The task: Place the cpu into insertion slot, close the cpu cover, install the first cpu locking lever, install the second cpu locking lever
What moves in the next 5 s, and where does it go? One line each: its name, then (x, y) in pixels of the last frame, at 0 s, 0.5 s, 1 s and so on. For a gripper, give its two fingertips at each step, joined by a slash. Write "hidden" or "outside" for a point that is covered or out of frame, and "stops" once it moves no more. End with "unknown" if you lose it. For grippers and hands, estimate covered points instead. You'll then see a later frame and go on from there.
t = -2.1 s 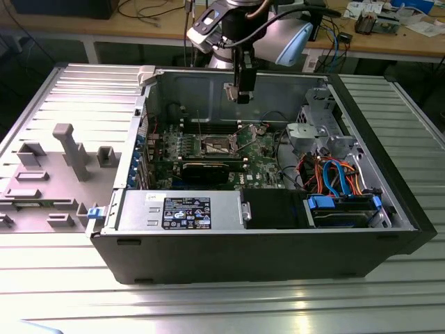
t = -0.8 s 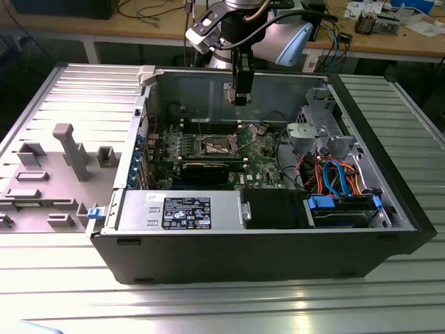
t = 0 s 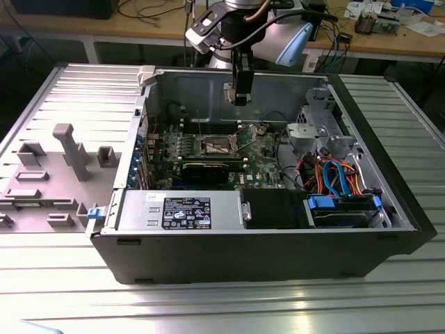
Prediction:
silver square CPU: (237, 93) (237, 95) (236, 97) (236, 98) (236, 99) (236, 99) (235, 101) (232, 104) (229, 107) stops
gripper: (239, 108)/(237, 95) (239, 109)/(237, 95) (238, 112)/(237, 98) (237, 114)/(236, 101) (237, 115)/(236, 101) (237, 115)/(236, 101) (236, 116)/(235, 103) (231, 118)/(230, 104) (229, 121)/(228, 107) stops

